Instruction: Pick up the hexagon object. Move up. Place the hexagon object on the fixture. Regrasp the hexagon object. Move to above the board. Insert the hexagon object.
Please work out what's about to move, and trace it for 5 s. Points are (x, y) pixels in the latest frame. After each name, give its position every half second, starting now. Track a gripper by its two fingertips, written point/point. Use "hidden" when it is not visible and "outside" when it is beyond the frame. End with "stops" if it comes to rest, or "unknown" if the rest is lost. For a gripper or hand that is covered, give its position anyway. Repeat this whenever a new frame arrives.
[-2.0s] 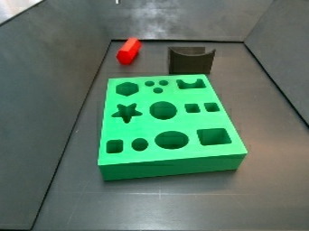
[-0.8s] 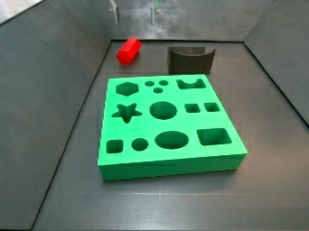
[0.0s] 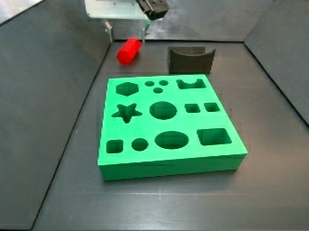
red hexagonal peg: (129, 51) (129, 51) (129, 51) (129, 51) (128, 49) (128, 45) (127, 40) (126, 32) (125, 18) (125, 8) (128, 1)
gripper: (143, 43)/(116, 43) (143, 50)/(117, 49) (143, 58)/(118, 56) (138, 59)/(123, 58) (135, 58)/(124, 58) (134, 58)/(123, 57) (134, 50)/(122, 49) (134, 40)/(122, 39) (133, 27)/(121, 26) (132, 11)/(119, 11) outside

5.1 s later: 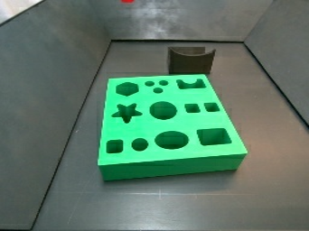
red hexagonal peg: (128, 0) (142, 0) (156, 0) (169, 0) (180, 0) (189, 3) (192, 16) (191, 36) (191, 49) stops
gripper: outside outside outside (178, 1)/(162, 1) (190, 5)/(175, 6) (199, 6)/(184, 6) (203, 14)/(188, 15) (200, 41)/(187, 40) (199, 54)/(187, 54) (208, 54)/(179, 53) (213, 35)/(182, 34)

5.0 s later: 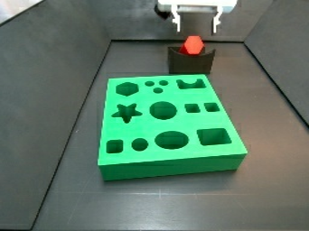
gripper: (213, 35)/(182, 34) (218, 14)/(185, 13) (223, 2)/outside (222, 2)/outside (219, 2)/outside outside outside outside (210, 12)/(178, 10) (206, 34)/(176, 35) (204, 50)/(176, 51)

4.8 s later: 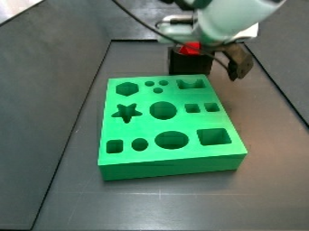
red hexagonal peg: (192, 50) (192, 50) (191, 46) (193, 22) (194, 3) hidden hidden hidden hidden hidden hidden
gripper: (204, 44)/(176, 45) (204, 51)/(177, 52) (197, 48)/(185, 48) (200, 26)/(187, 27) (204, 1)/(189, 1) outside outside outside outside outside outside

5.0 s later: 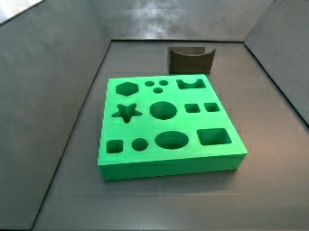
red hexagonal peg: hidden (163, 0) (163, 0) (159, 8) (152, 22) (146, 36) (142, 43) (137, 52) (131, 62) (127, 64) (124, 65)
gripper: outside outside outside outside (168, 23)/(144, 19) (159, 37)/(137, 32) (154, 42)/(133, 38) (151, 46)/(131, 41) (139, 62)/(122, 58) (136, 66)/(119, 62) (132, 65)/(115, 61)

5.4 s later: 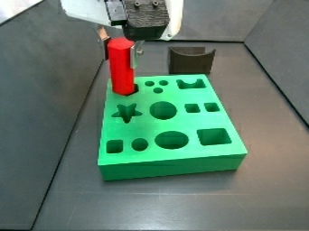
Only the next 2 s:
red hexagonal peg: (122, 66) (123, 66) (124, 67) (125, 67) (124, 75)
gripper: (131, 65)/(115, 61) (132, 65)/(116, 61) (134, 65)/(117, 61) (134, 65)/(118, 61) (134, 72)/(118, 69)

